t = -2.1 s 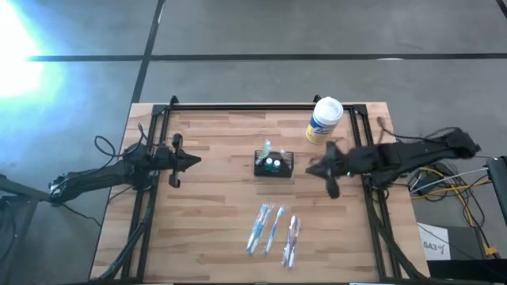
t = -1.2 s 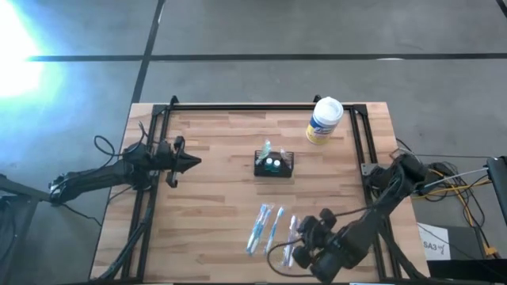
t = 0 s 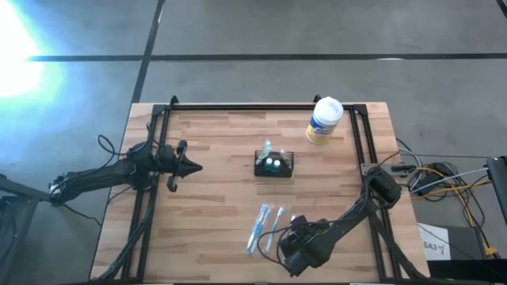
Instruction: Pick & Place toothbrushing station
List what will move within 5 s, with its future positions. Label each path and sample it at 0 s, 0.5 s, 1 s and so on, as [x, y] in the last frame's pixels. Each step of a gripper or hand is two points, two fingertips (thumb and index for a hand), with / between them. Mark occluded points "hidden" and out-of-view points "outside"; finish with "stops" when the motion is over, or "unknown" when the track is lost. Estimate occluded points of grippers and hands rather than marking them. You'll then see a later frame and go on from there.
wrapped pink toothbrush: hidden hidden [293, 226] [293, 190] [294, 172] [293, 168] [292, 162] [291, 160] stops
passerby's hand: outside outside outside outside outside outside [434, 13]/[439, 18] [377, 13]/[382, 18] [282, 13]/[287, 18] [190, 11]/[197, 16] [100, 8]/[109, 14]
robot's right gripper: [295, 236]/[305, 231] [300, 235]/[302, 233] [297, 228]/[297, 228] [295, 191]/[295, 191] [302, 180]/[302, 180] [293, 171]/[293, 171] [296, 156]/[296, 156] [286, 156]/[286, 156] [282, 156]/[282, 156] [284, 160]/[284, 160] [283, 161]/[283, 161]

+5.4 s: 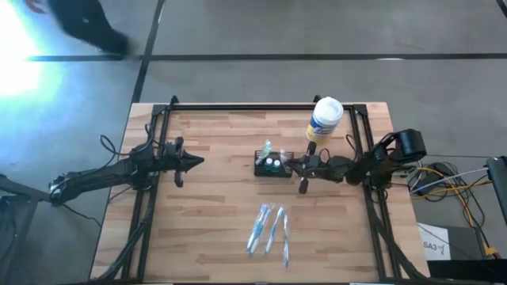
wrapped purple toothbrush: [286, 240] [286, 240] [286, 240] [286, 240] [286, 240] [286, 240] [286, 240] [292, 238] [295, 227] [292, 212] [304, 198]
robot's right gripper: [284, 162]/[284, 161] [286, 162]/[288, 156] [290, 179]/[291, 172] [291, 211]/[292, 205] [289, 224]/[291, 220] [280, 238]/[288, 231] [282, 233]/[293, 226] [285, 230]/[288, 228] [280, 220]/[281, 220] [284, 218]/[284, 218] [305, 189]/[305, 188]

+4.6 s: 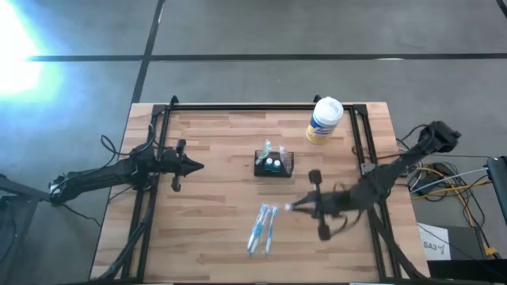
wrapped purple toothbrush: [292, 209] [307, 195] [317, 184] [321, 176] [325, 166] [322, 158] [303, 153] [290, 151] [285, 153] stops
robot's right gripper: [290, 209]/[290, 209] [309, 189]/[309, 189] [322, 180]/[322, 180] [324, 175]/[324, 175] [324, 169]/[324, 168] [331, 157]/[331, 156] [301, 148]/[302, 148] [292, 148]/[292, 147] [287, 151]/[287, 151] [285, 157]/[285, 157] [285, 161]/[287, 157]

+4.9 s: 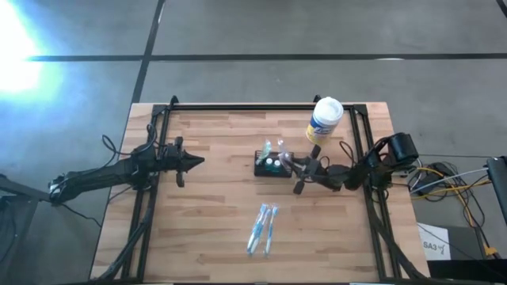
wrapped blue toothbrush: [256, 228] [256, 228] [256, 228] [256, 228] [256, 228] [256, 228] [256, 228] [256, 228] [256, 228] [253, 224] [245, 212]
robot's left gripper: [204, 160]/[204, 161] [204, 160]/[204, 161] [204, 161]/[204, 161] [204, 160]/[204, 161] [204, 162]/[204, 162] [206, 160]/[206, 160] [229, 182]/[229, 184] [255, 203]/[257, 210] [262, 210]/[264, 218] [263, 210]/[264, 216] [262, 214]/[262, 215]
robot's right gripper: [285, 160]/[286, 158] [287, 160]/[291, 153] [308, 161]/[309, 158] [312, 160]/[312, 160] [316, 163]/[316, 163] stops

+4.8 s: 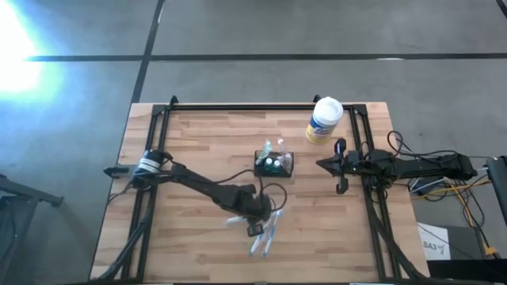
wrapped blue toothbrush: [247, 217] [242, 204] [222, 195] [208, 184] [220, 169] [245, 160] [264, 154] [264, 158] stops
robot's left gripper: [262, 214]/[262, 215] [252, 202]/[252, 202] [210, 181]/[210, 181] [207, 179]/[207, 179] [218, 159]/[218, 159] [260, 156]/[260, 156] [269, 147]/[269, 147] [269, 153]/[269, 153] [270, 156]/[270, 156] [267, 155]/[267, 161] [258, 153]/[257, 164]

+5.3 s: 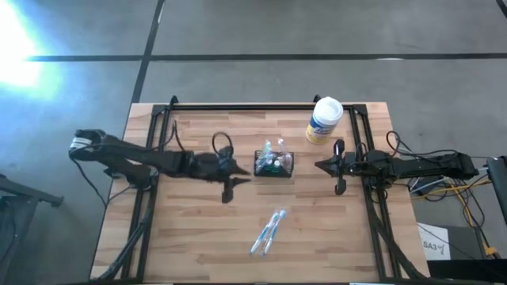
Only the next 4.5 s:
wrapped blue toothbrush: [264, 233] [264, 233] [264, 233] [264, 233] [264, 233] [262, 232] [254, 226] [240, 212] [226, 198] [217, 190]
robot's left gripper: [251, 173]/[251, 178] [261, 202]/[261, 203] [272, 213]/[274, 223] [270, 214]/[273, 225] [270, 214]/[273, 225] [269, 215]/[272, 226] [259, 212]/[259, 219] [257, 214]/[257, 214] [251, 200]/[251, 200] [205, 183]/[205, 183]

